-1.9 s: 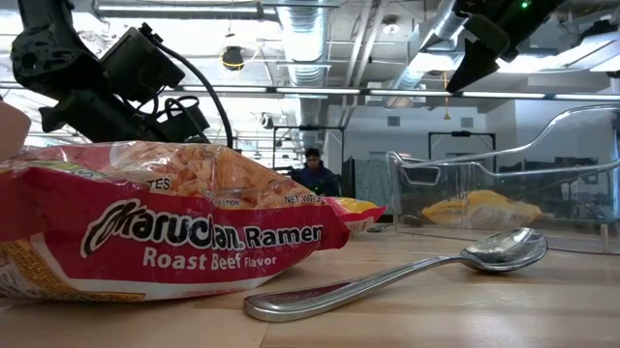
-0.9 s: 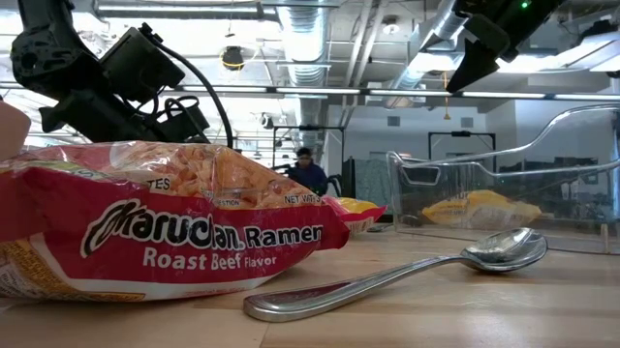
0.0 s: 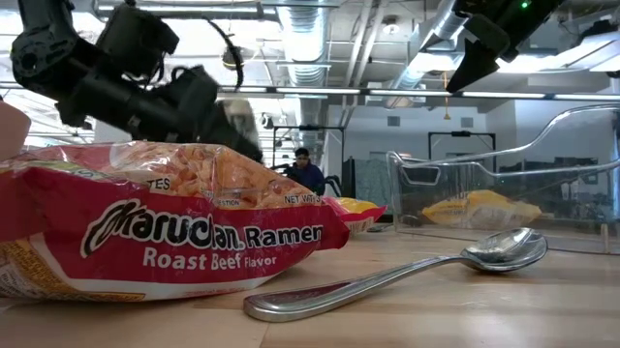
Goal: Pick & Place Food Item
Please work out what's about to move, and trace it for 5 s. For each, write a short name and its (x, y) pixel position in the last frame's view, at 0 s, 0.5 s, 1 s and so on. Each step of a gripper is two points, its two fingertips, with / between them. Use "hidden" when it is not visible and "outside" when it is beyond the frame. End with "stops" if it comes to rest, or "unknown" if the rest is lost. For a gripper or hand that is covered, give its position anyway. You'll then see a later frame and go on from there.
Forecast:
spice jar with white label: (241, 136) (275, 76) (306, 40) (334, 37) (346, 55) (358, 73) (365, 81) stops
robot's left gripper: (253, 170)/(263, 156) (293, 94)/(294, 65) (332, 57)/(337, 29) (348, 61)/(356, 35) (352, 88)/(361, 66) (369, 105)/(380, 84) (376, 113)/(388, 93) (376, 114)/(388, 93) (375, 114)/(388, 94) (375, 114)/(388, 94) (378, 109)/(390, 90)
robot's right gripper: (448, 91)/(448, 91) (448, 91)/(448, 91) (448, 91)/(448, 91) (443, 86)/(443, 86) (418, 83)/(418, 83) (409, 83)/(409, 83) (415, 79)/(415, 79) (410, 72)/(410, 72) (415, 62)/(407, 80) (415, 46)/(400, 78) (385, 51)/(374, 82)

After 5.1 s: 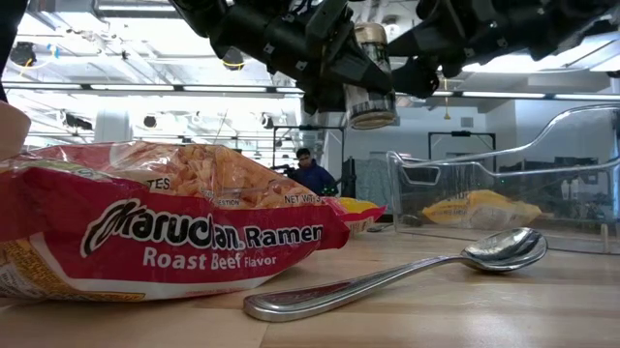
spice jar with white label: (368, 76) (370, 72) (383, 69) (384, 66) (381, 72) (380, 77) (380, 77) (380, 78) (383, 78) (399, 75) (415, 71)
robot's left gripper: (379, 108)/(391, 88) (381, 104)/(393, 84) (393, 100)/(406, 80) (394, 95)/(408, 75) (389, 107)/(403, 88) (390, 107)/(403, 88) (390, 107)/(403, 88) (389, 107)/(403, 88) (389, 109)/(402, 89) (388, 109)/(404, 87) (364, 100)/(379, 72)
robot's right gripper: (383, 51)/(372, 82) (378, 38)/(367, 72) (379, 34)/(367, 69) (376, 41)/(364, 75) (368, 41)/(357, 76) (366, 44)/(358, 72) (366, 46)/(358, 72) (366, 46)/(358, 72) (366, 48)/(359, 73) (368, 52)/(360, 76) (394, 37)/(384, 62)

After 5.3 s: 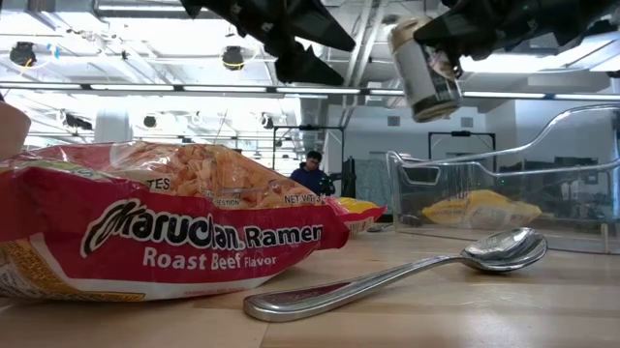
spice jar with white label: (424, 70) (461, 46) (517, 11) (569, 1) (582, 0) (585, 0) (586, 0) (587, 0) (587, 0) (587, 0) hidden
robot's left gripper: (342, 82)/(352, 50) (316, 66)/(320, 31) (303, 38)/outside outside outside (229, 21)/outside (204, 49)/(200, 23) (199, 60)/(195, 35) stops
robot's right gripper: (415, 39)/(401, 65) (456, 9)/(428, 43) outside/(470, 1) outside outside outside outside outside outside outside outside

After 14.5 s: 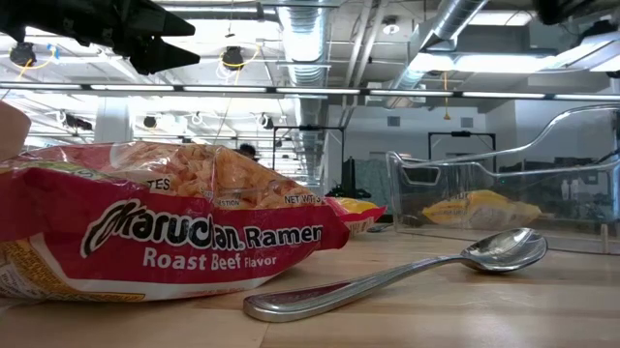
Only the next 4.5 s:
robot's left gripper: (200, 58)/(196, 32) (200, 58)/(195, 32) (200, 58)/(196, 32) (200, 58)/(196, 32) (201, 53)/(197, 26) (202, 12)/outside (204, 12)/outside (207, 21)/outside (219, 90)/(225, 71) (179, 156)/(185, 147)
robot's right gripper: outside outside outside (432, 91)/(432, 91) (411, 106)/(410, 106) (408, 110)/(408, 111) (412, 108)/(412, 108) stops

